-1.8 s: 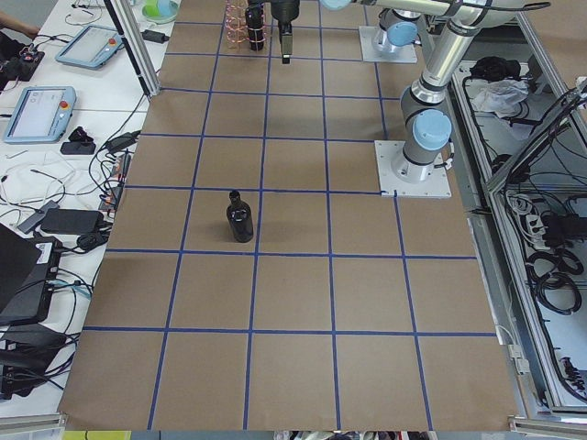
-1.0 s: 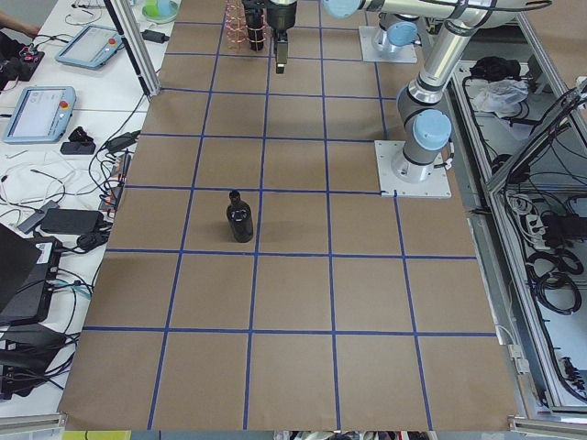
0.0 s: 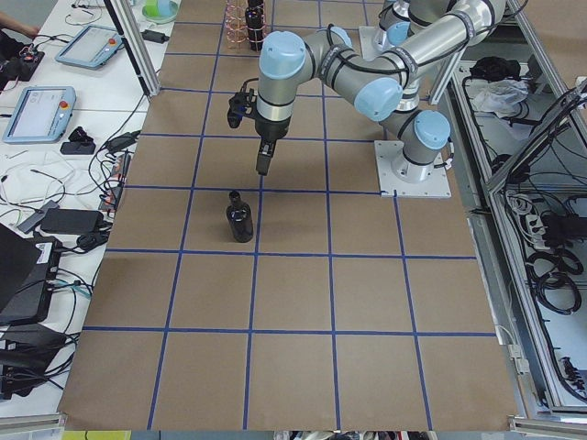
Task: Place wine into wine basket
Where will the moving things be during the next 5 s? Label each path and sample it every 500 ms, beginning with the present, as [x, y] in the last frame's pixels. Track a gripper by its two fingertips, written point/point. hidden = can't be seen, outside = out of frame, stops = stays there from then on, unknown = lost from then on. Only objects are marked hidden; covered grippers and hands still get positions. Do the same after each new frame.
robot's left gripper: [260, 177]/[268, 151] [234, 200]/[245, 174] [230, 215]/[239, 193] [232, 214]/[239, 193] [229, 209]/[235, 188] [231, 209]/[236, 190] [233, 208]/[238, 190] [235, 209]/[240, 190] [235, 208]/[240, 191] [236, 207]/[239, 194] [236, 206]/[239, 196]

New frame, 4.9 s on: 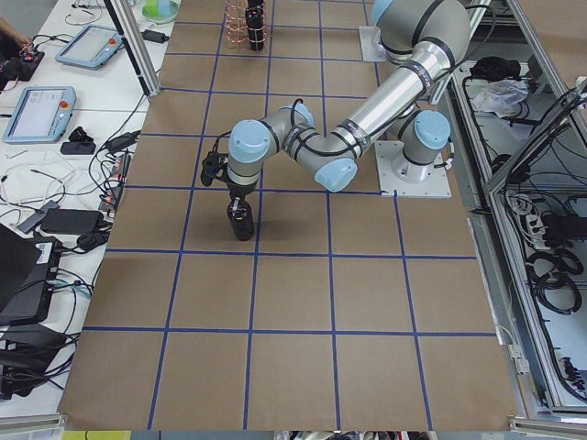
dark wine bottle: [240, 217] [241, 213] [241, 209] [244, 188] [252, 152] [274, 129] [296, 107] [306, 98] stops
robot's left gripper: [236, 206]/[239, 196] [236, 206]/[238, 197] [235, 203]/[238, 194] [237, 178]/[240, 169] [248, 129]/[249, 122] [274, 93]/[273, 86] [296, 78]/[295, 72] [300, 79]/[299, 74] [299, 80]/[298, 74] [304, 82]/[303, 76] [307, 78]/[306, 72]

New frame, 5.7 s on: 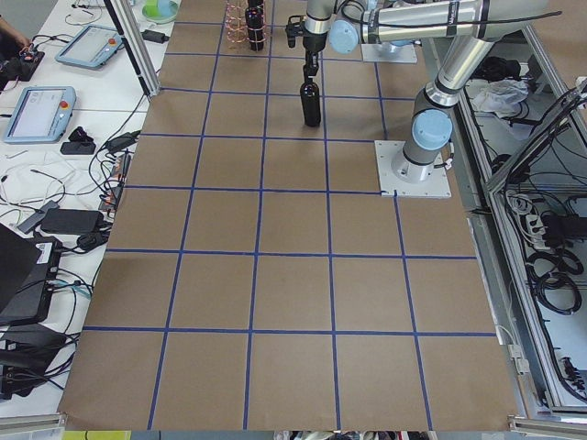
robot's left gripper: [309, 82]/[308, 77] [309, 83]/[309, 78] [312, 85]/[311, 80] [309, 86]/[307, 76] [300, 80]/[297, 64] [287, 80]/[286, 62] [291, 95]/[292, 73] [299, 105]/[296, 83] [304, 112]/[300, 89] stops
robot's right gripper: outside outside outside outside outside outside outside [301, 11]/outside [304, 35]/[302, 21] [302, 62]/[301, 45] [308, 71]/[305, 53]

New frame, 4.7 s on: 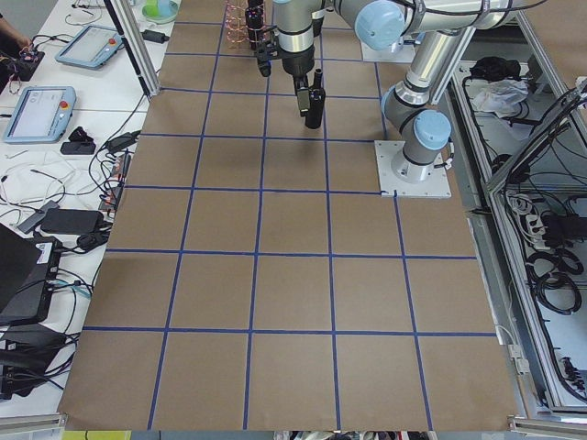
dark wine bottle: [315, 103] [315, 103] [315, 103] [315, 103] [315, 103] [315, 103] [315, 104] [315, 105] [307, 90] [295, 69] [284, 49]
robot's left gripper: [304, 115]/[301, 93] [304, 117]/[301, 94] [304, 117]/[301, 94] [304, 117]/[301, 94] [304, 117]/[301, 94] [304, 117]/[301, 94] [303, 115]/[301, 93] [298, 96]/[294, 76] [297, 85]/[292, 67] stops
robot's right gripper: [305, 68]/[303, 50] [310, 73]/[308, 56] [313, 77]/[310, 61] [314, 79]/[312, 64] [315, 81]/[313, 70] [315, 81]/[314, 73] [317, 82]/[315, 74] [318, 82]/[317, 76] [318, 80]/[316, 75] [308, 53]/[305, 48] [292, 21]/[290, 15]

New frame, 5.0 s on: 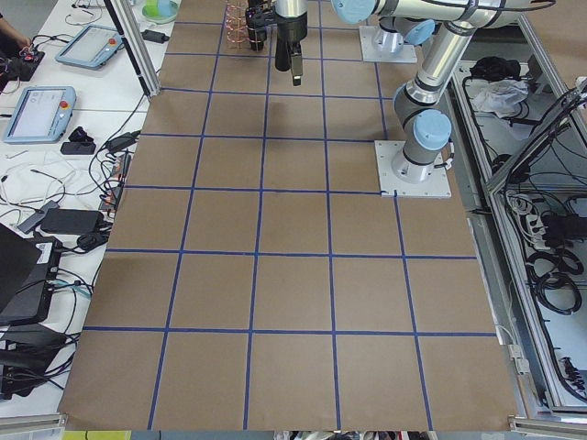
dark wine bottle: [283, 49] [273, 31] [262, 13] [256, 4] [256, 4] [255, 4] [255, 4] [255, 5] [255, 7] [255, 9] [255, 13]
robot's left gripper: [297, 85]/[293, 67] [299, 81]/[294, 63] [302, 69]/[296, 53] [303, 67]/[297, 51] [303, 67]/[297, 51] [303, 67]/[297, 51] [302, 64]/[297, 47] stops
robot's right gripper: [292, 20]/[290, 15] outside outside outside outside outside outside outside outside outside outside

